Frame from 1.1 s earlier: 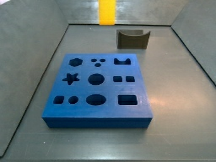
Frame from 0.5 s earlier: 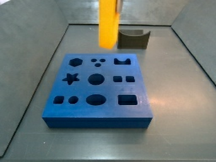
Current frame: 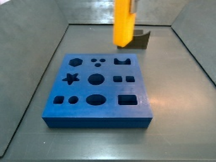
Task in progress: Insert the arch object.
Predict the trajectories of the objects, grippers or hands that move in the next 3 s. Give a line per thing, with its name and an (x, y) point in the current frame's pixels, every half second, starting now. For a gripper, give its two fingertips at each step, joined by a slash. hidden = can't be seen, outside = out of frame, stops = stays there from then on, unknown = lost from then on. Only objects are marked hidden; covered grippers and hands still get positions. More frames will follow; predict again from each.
yellow arch block: (125, 21) (128, 29) (125, 39) (127, 43) (126, 45) (125, 47) (124, 53)
gripper: (136, 12)/(121, 9) (136, 21)/(125, 17) (129, 35)/(124, 29) (129, 43)/(127, 36) (127, 43)/(126, 37) (126, 45)/(125, 38) (125, 53)/(124, 46)

